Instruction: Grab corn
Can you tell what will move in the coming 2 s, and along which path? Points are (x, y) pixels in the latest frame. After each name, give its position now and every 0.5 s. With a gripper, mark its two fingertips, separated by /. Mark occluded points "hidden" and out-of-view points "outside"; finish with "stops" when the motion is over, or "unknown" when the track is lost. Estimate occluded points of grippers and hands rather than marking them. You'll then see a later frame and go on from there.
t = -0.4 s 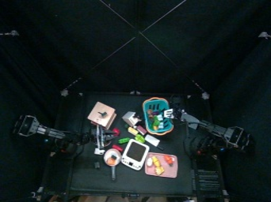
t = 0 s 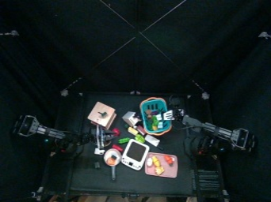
robot's right gripper: (160, 113)/(167, 111) (162, 126)/(169, 123) (161, 151)/(168, 146) (154, 165)/(161, 159) (152, 166)/(159, 160)

